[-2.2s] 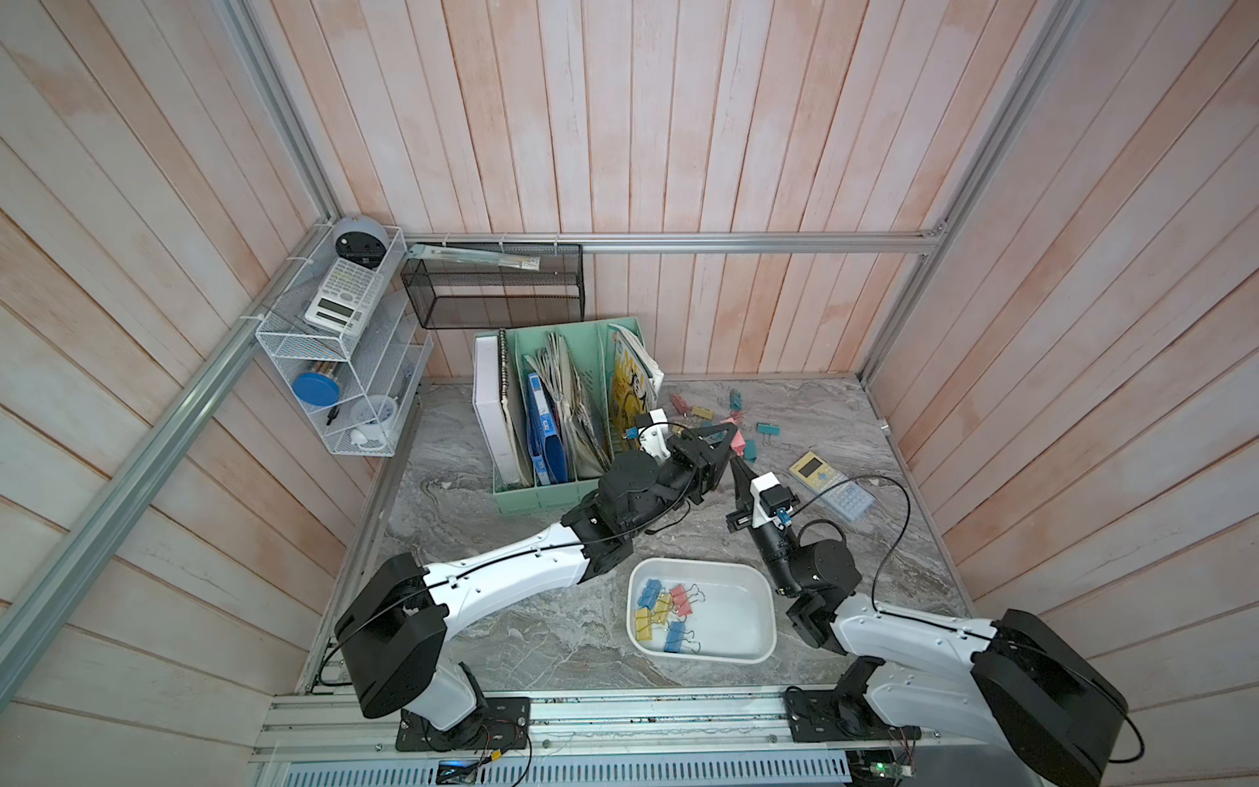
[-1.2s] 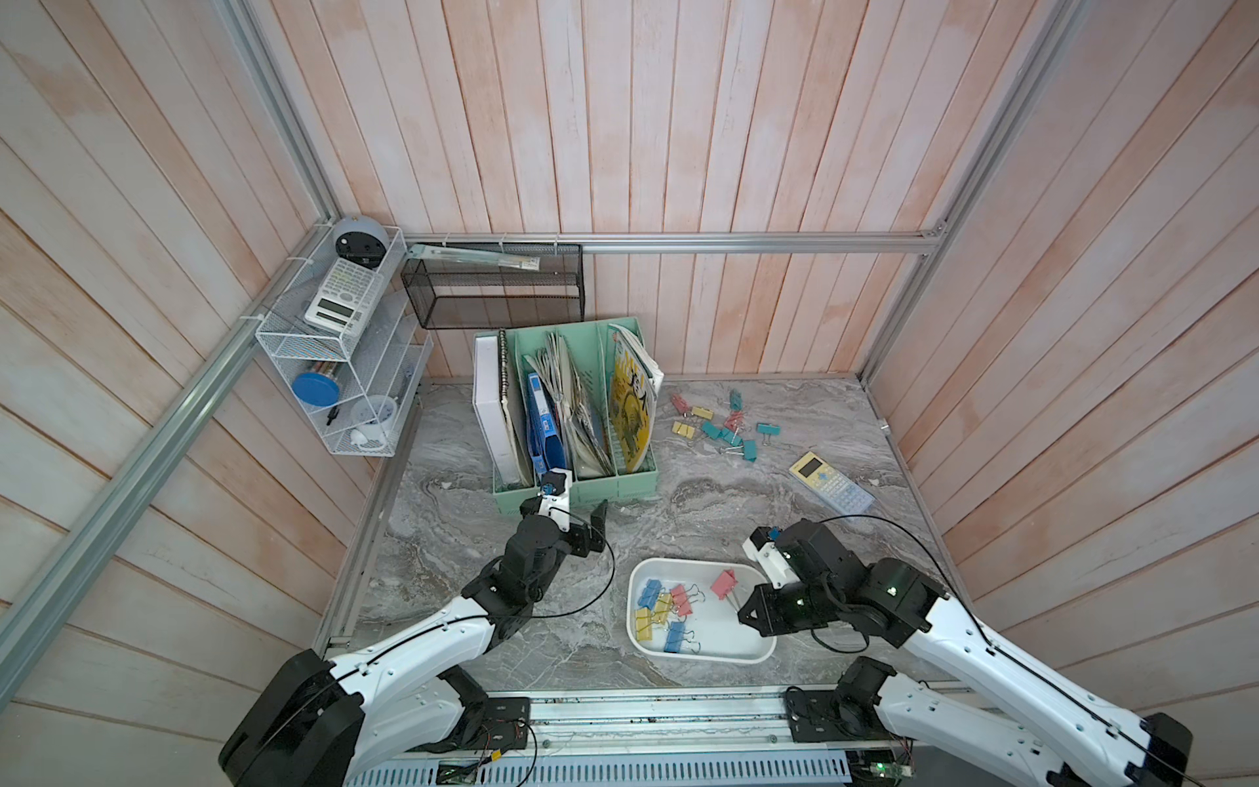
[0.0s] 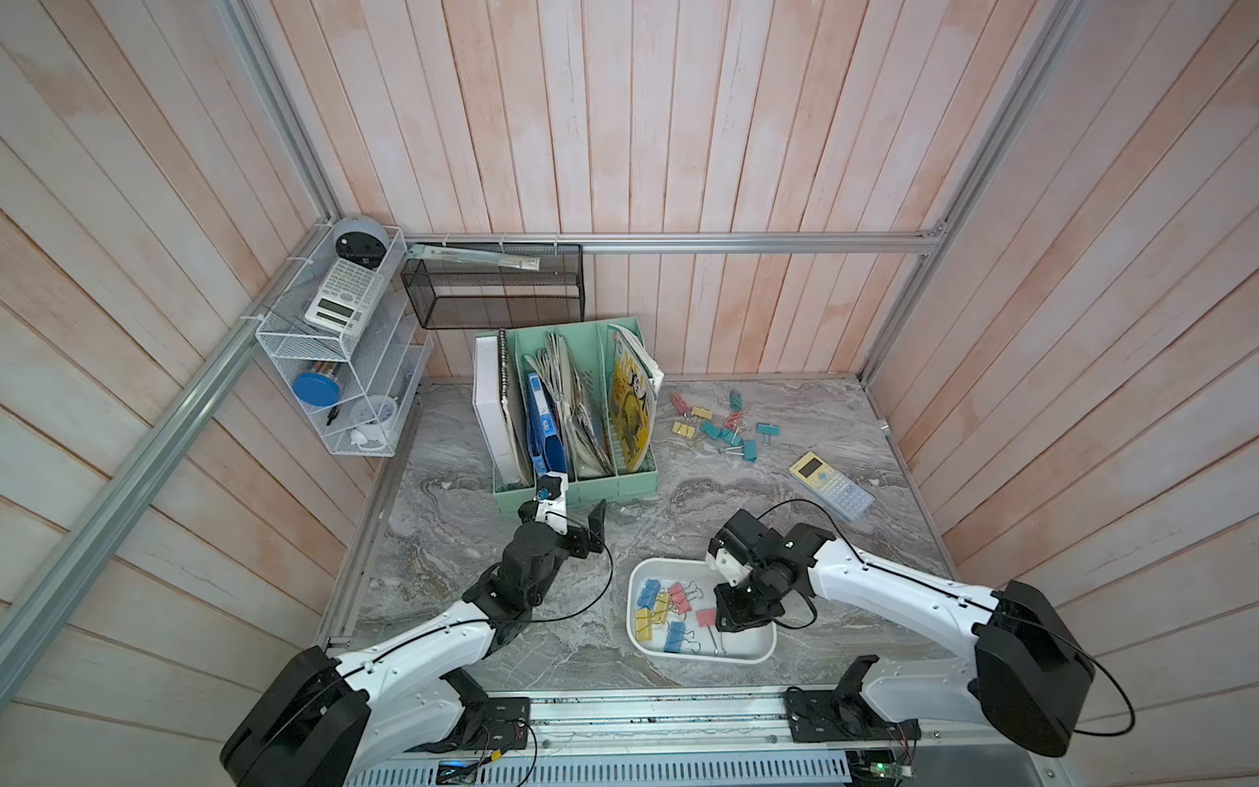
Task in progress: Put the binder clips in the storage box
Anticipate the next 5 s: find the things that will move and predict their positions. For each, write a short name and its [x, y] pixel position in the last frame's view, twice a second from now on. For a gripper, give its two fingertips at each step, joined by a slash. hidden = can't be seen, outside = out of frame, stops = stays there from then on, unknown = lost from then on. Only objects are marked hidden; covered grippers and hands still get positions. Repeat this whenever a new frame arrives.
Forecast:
teal binder clip: [749, 451] [749, 451] [749, 451] [749, 451] [749, 451] hidden hidden hidden [752, 456] [759, 464] [749, 497]
robot's right gripper: [718, 627]/[729, 625] [739, 515]/[772, 516] [759, 437]/[783, 459] [736, 446]/[761, 457] [740, 453]/[763, 461] [741, 453]/[763, 457] [744, 455]/[756, 457] [748, 470]/[762, 471] [742, 447]/[762, 449] [748, 456]/[759, 457] [758, 471]/[770, 475]

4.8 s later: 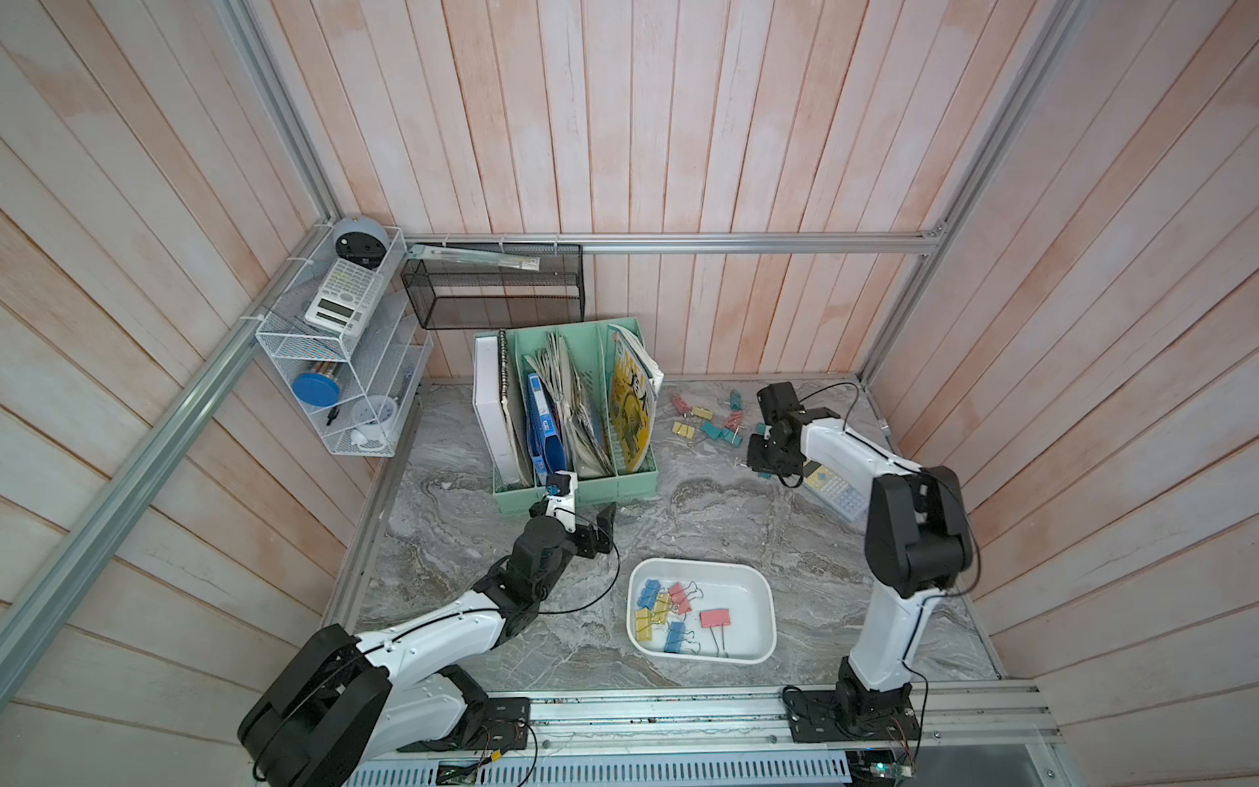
teal binder clip: [763, 468] [729, 538] [706, 593] stops
teal binder clip: [730, 439] [730, 439] [730, 439] [730, 439] hidden [730, 439] [730, 439] [730, 439] [730, 439] [743, 438] [781, 437]
robot's right gripper: [757, 465]/[770, 467] [717, 554]/[728, 556] [698, 598]/[711, 600] [715, 522]/[747, 525] [705, 431]/[733, 422] [707, 440]/[729, 425] [701, 430]/[720, 418] [744, 457]/[769, 449] [688, 402]/[719, 407] [690, 395]/[724, 406] [752, 401]/[787, 417]

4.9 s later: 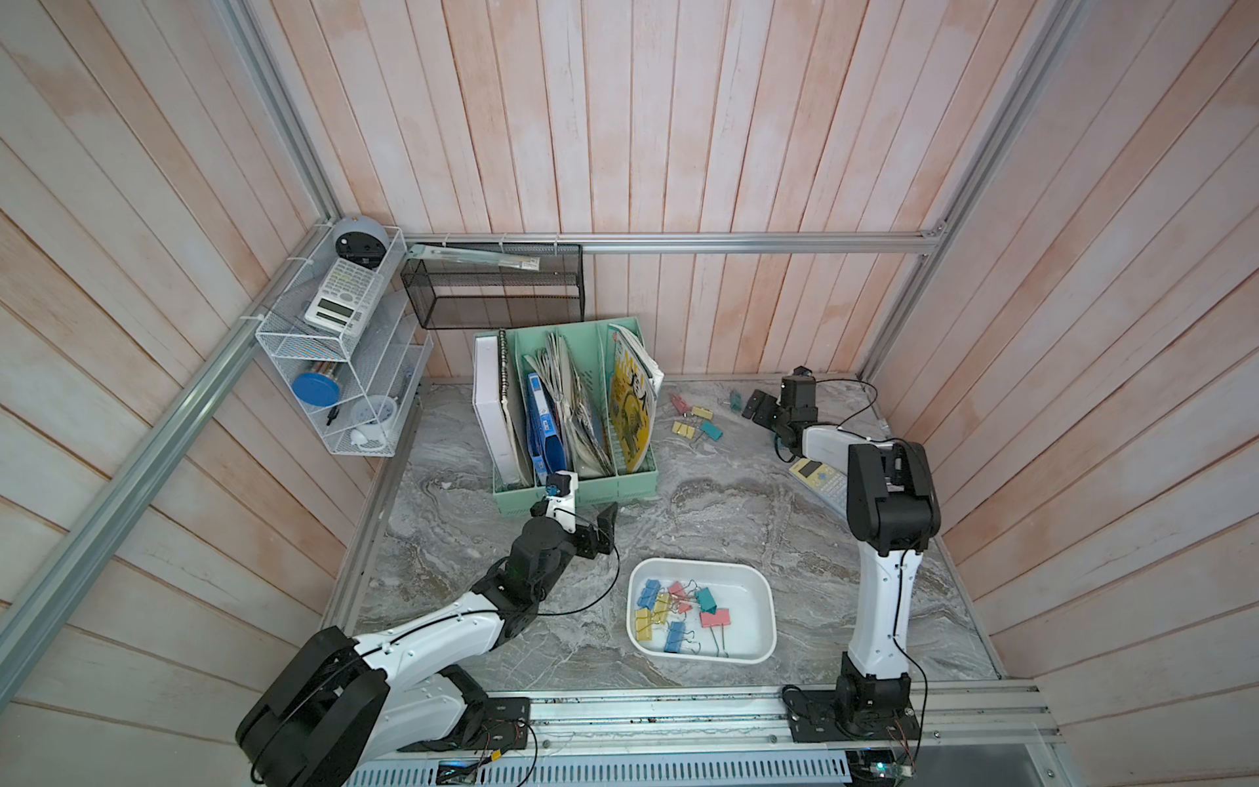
yellow binder clip: [685, 429] [685, 429] [685, 429] [685, 429] [685, 429] [685, 429] [680, 428] [679, 423] [681, 425] [685, 436] [710, 484]
robot's right gripper: [747, 400]/[782, 416] [777, 370]/[812, 392] [784, 426]/[804, 441] [779, 409]/[800, 424] [717, 399]/[743, 411] [676, 406]/[697, 413] [683, 415]/[685, 416] [671, 415]/[686, 420] [672, 406]/[688, 410] [674, 412]/[675, 412] [705, 463]/[706, 463]

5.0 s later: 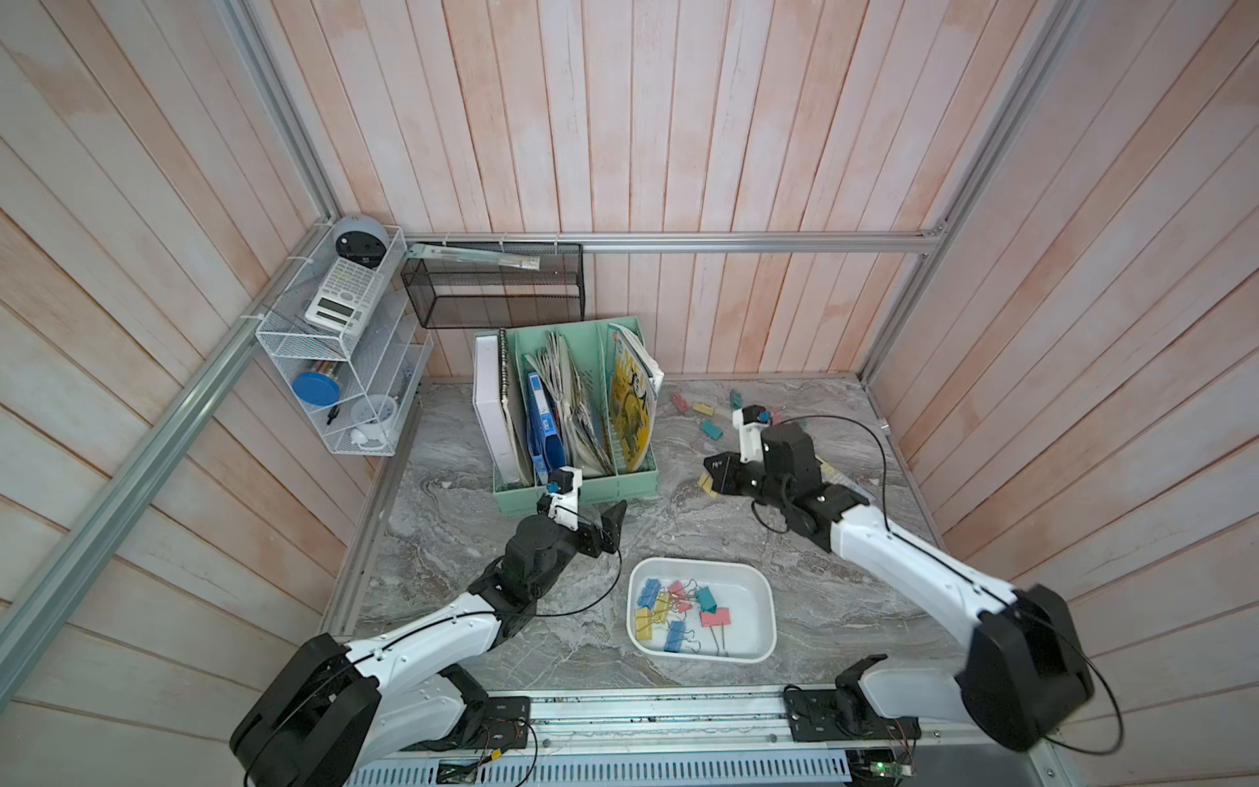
yellow binder clip: [710, 484] [710, 602] [713, 605] stops
robot's left gripper: [580, 492]/[625, 504] [654, 466]/[690, 475] [719, 431]/[749, 440] [696, 423]/[725, 423] [694, 443]/[704, 443] [689, 459]/[691, 459] [682, 493]/[695, 499] [690, 455]/[730, 474] [697, 475]/[718, 484] [696, 452]/[722, 460] [691, 572]/[714, 587]
robot's right gripper: [705, 462]/[706, 462] [703, 583]/[721, 579] [808, 517]/[832, 538] [776, 519]/[792, 539] [774, 518]/[788, 536] [780, 521]/[791, 538] [780, 524]/[791, 542] [779, 525]/[791, 544] [779, 525]/[791, 544] [775, 514]/[794, 535] [767, 472]/[790, 493]

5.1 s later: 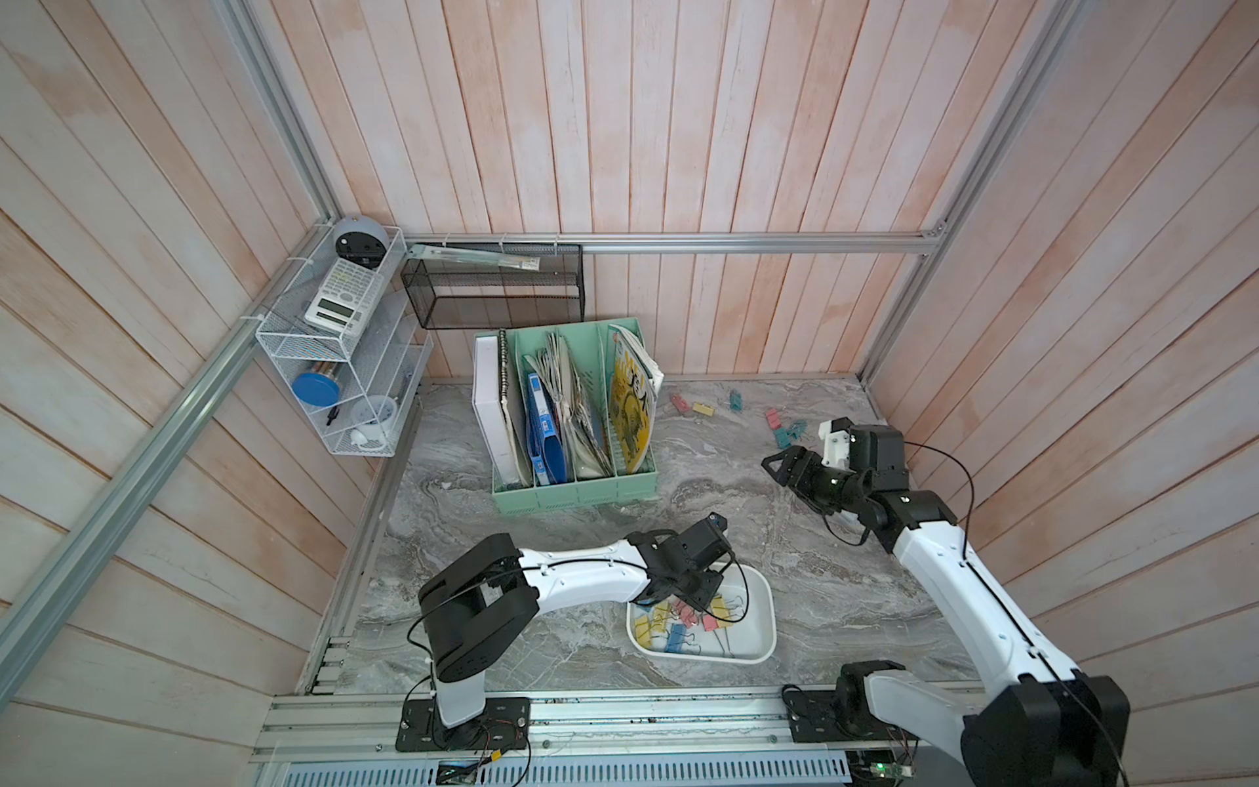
teal binder clip: [736, 399] [736, 399] [736, 399] hidden [734, 399] [734, 398] [733, 399] hidden [728, 415] [725, 469] [714, 598]
robot's left gripper: [691, 576]/[714, 591] [673, 512]/[723, 537] [607, 454]/[662, 463] [600, 442]/[653, 445] [596, 441]/[648, 441] [595, 439]/[648, 439] [592, 439]/[644, 438] [591, 441]/[643, 440] [589, 445]/[641, 442] [588, 434]/[638, 429] [591, 434]/[638, 428]
robot's right gripper: [764, 462]/[788, 481] [743, 390]/[771, 404] [728, 380]/[755, 390] [723, 391]/[735, 395] [730, 392]/[731, 392] [731, 375]/[741, 383] [724, 376]/[737, 388] [726, 383]/[734, 392] [737, 405]/[738, 406] [740, 440]/[742, 441] [714, 577]/[725, 577]

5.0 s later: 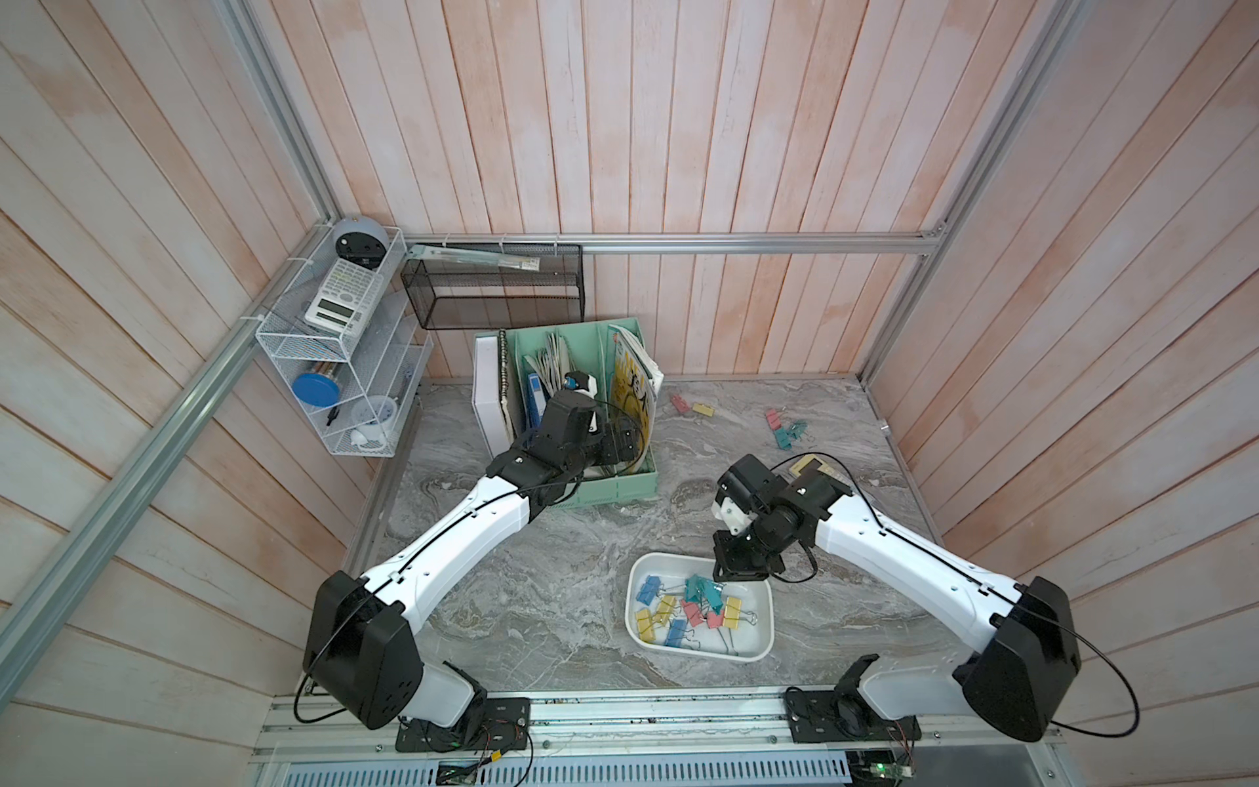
teal binder clip: [714, 598] [710, 637] stops
teal binder clip: [783, 439] hidden [783, 439] [781, 438] [778, 435] [781, 433] [759, 480] [722, 600] stops
robot's left gripper: [591, 434]/[638, 428] [596, 429]/[643, 423] [590, 428]/[638, 423] [584, 430]/[632, 424] [573, 437]/[621, 425] [565, 435]/[616, 431] [578, 427]/[626, 429] [587, 437]/[632, 439] [587, 433]/[633, 437] [585, 437]/[632, 440] [576, 436]/[624, 434]
robot's right gripper: [714, 577]/[725, 577] [747, 437]/[773, 449] [790, 410]/[808, 425] [781, 413]/[795, 426] [781, 432]/[785, 435] [784, 425]/[785, 427] [768, 474]/[769, 475] [722, 586]/[732, 588] [789, 458]/[812, 476] [788, 413]/[810, 429] [789, 373]/[803, 392]

